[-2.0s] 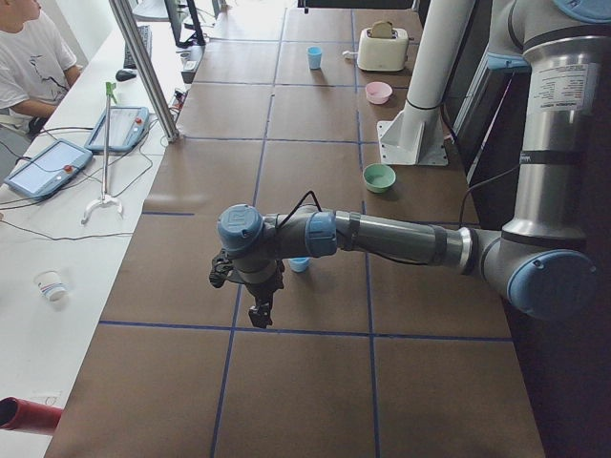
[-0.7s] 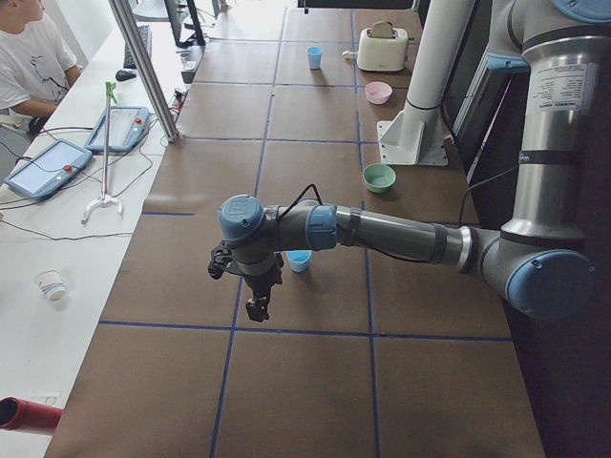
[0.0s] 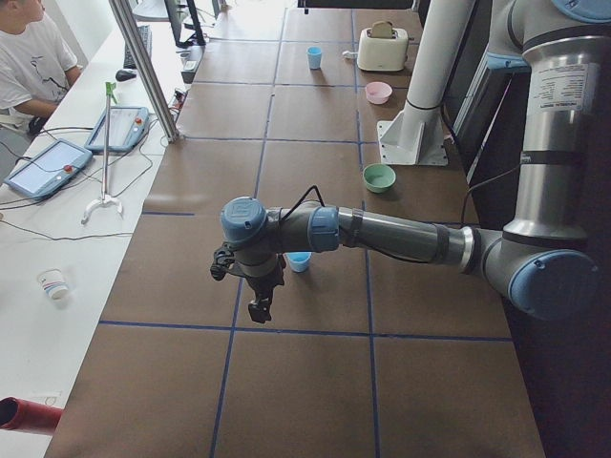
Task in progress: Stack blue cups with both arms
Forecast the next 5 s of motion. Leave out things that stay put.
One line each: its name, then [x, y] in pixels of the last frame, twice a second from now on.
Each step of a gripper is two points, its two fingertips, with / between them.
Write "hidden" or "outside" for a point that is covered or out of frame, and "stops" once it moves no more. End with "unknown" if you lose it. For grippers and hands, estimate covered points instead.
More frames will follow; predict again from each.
light blue cup: [299, 259] [299, 259] [299, 259] [299, 259] [299, 258] [298, 257] [298, 256] [297, 218] [296, 144] [300, 139] [305, 134]
robot's left gripper: [269, 318]/[281, 286] [273, 309]/[282, 277] [285, 294]/[288, 264] [302, 283]/[302, 256] [308, 280]/[308, 254] [304, 280]/[304, 254] [302, 277]/[302, 260] [290, 222]/[289, 221] [300, 148]/[300, 147] [305, 135]/[305, 134] [307, 137]/[307, 136]

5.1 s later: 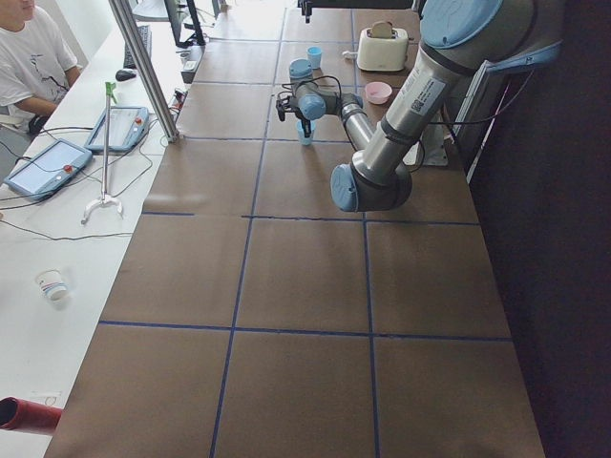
robot's left gripper: [308, 137]/[308, 136] [308, 138]/[308, 135] [304, 136]/[302, 119] [295, 134]/[291, 115] [293, 133]/[289, 114] [293, 130]/[290, 110] [294, 128]/[291, 108] [294, 127]/[291, 108] [292, 127]/[288, 107] [288, 132]/[284, 111] [288, 134]/[284, 114]
robot's right gripper: [308, 22]/[304, 15] [308, 23]/[304, 16] [308, 25]/[305, 18] [307, 38]/[308, 30] [308, 45]/[310, 37] [311, 49]/[313, 41] [313, 52]/[315, 44] [315, 54]/[316, 48] [314, 55]/[314, 55] [304, 74]/[304, 74] [302, 92]/[302, 92]

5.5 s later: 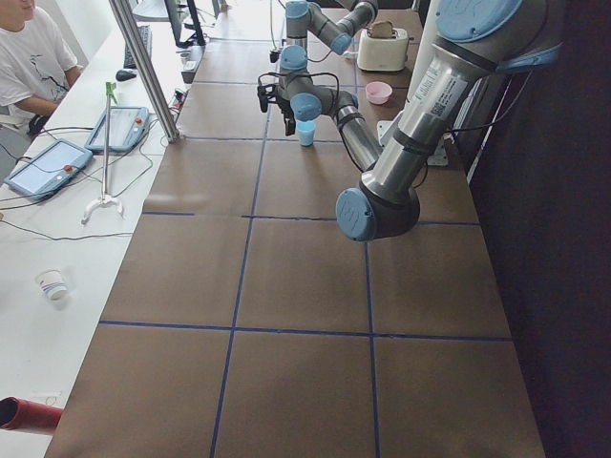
robot's left gripper: [288, 135]/[284, 115] [288, 135]/[284, 115] [288, 135]/[284, 115] [288, 135]/[284, 114] [289, 135]/[285, 114] [287, 140]/[284, 120] [278, 174]/[280, 154] [261, 230]/[271, 207] [237, 300]/[255, 274] [244, 318]/[259, 287] [243, 313]/[254, 280]
robot's right gripper: [299, 105]/[299, 105] [302, 107]/[303, 107] [305, 109]/[305, 109] [306, 110]/[306, 109] [306, 111]/[307, 108] [306, 96]/[309, 88] [299, 69]/[300, 60] [294, 46]/[293, 37] [295, 28]/[293, 19] [298, 18]/[295, 10] [299, 17]/[296, 9]

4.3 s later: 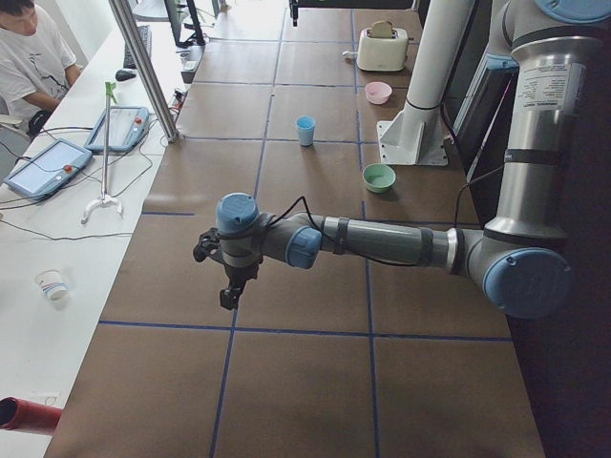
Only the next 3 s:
robot's left gripper: [238, 319]/[255, 290] [244, 315]/[256, 283] [242, 311]/[254, 279] [248, 312]/[260, 280] [252, 309]/[264, 277] stops

